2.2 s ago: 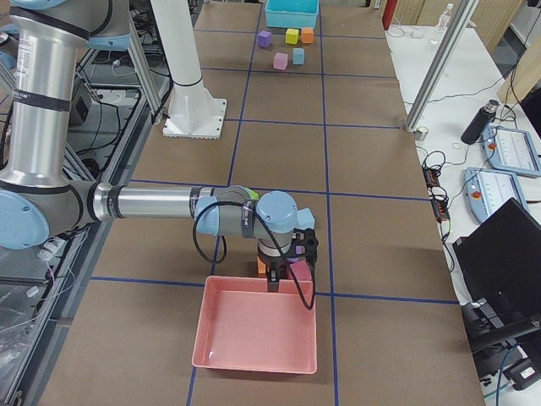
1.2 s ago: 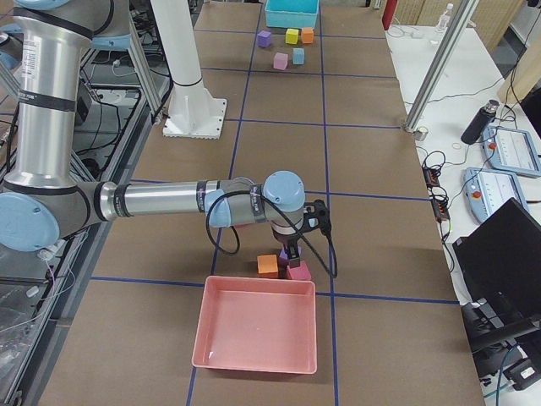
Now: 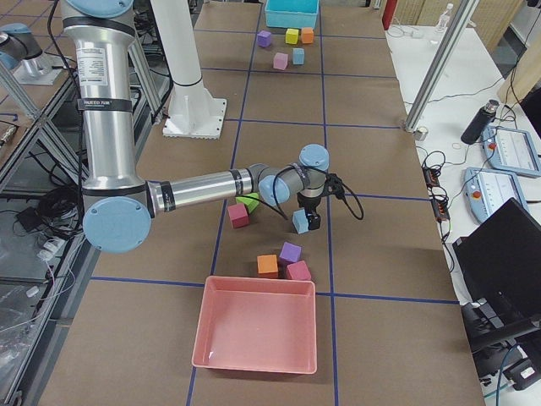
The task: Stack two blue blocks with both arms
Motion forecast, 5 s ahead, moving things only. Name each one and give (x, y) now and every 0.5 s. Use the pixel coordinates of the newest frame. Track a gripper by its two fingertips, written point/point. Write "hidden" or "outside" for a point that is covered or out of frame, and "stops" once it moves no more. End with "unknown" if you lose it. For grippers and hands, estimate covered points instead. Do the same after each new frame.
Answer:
light blue block: (303, 221) (303, 221) (303, 221) (304, 220) (308, 206) (312, 188) (308, 145) (297, 128) (288, 114) stops
robot's right gripper: (302, 208)/(311, 228) (301, 210)/(309, 230) (300, 209)/(309, 228) (298, 212)/(306, 229) (300, 212)/(306, 223) (311, 183)/(316, 195) (307, 139)/(308, 149) (297, 114)/(296, 122) (288, 113)/(287, 121) stops

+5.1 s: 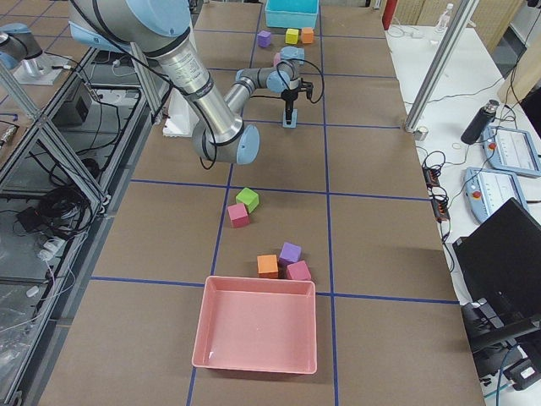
robot's left gripper: outside outside outside outside (317, 7)/(312, 13) (312, 19)/(308, 25) (303, 36)/(302, 44) (297, 48)/(296, 57) (296, 52)/(295, 60) (297, 55)/(297, 63) (298, 56)/(297, 61)
robot's right gripper: (290, 115)/(289, 124) (299, 94)/(298, 107) (319, 88)/(320, 104) (334, 129)/(340, 147) (327, 198)/(338, 221) (293, 252)/(304, 279) (281, 263)/(289, 292) (278, 264)/(286, 293) stops

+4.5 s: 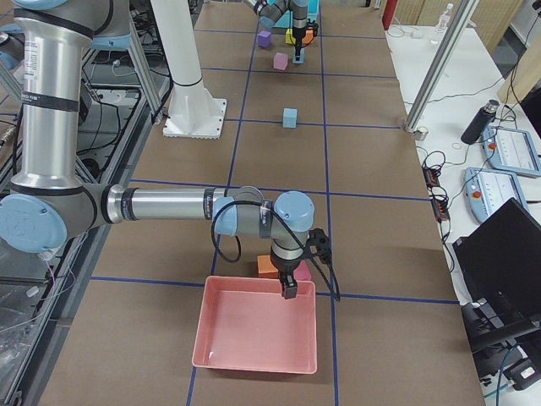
light blue block: (298, 56) (302, 58) (305, 61) (302, 73) (298, 88) (294, 102) (292, 106) (290, 107) stops
robot's left gripper: (297, 55)/(297, 62) (298, 56)/(297, 61) (306, 59)/(305, 65) (299, 78)/(298, 85) (296, 98)/(295, 106) (295, 102)/(294, 109) (292, 104)/(291, 111) (291, 105)/(290, 112) (289, 107)/(288, 114) (289, 103)/(287, 114) (293, 95)/(291, 106)

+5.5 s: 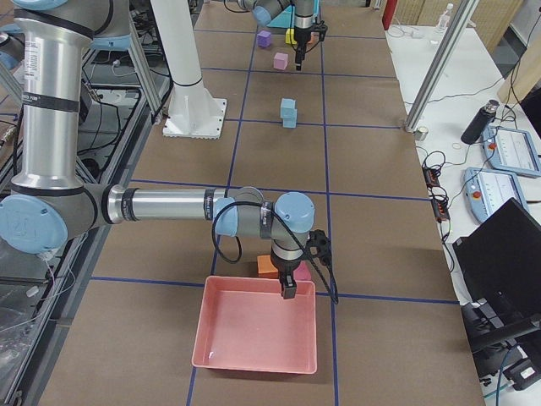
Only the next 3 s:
robot's left gripper: (303, 60)/(299, 70) (313, 25)/(307, 33) outside/(307, 5) outside/(295, 3) outside/(297, 4) outside/(294, 5) outside/(292, 5)

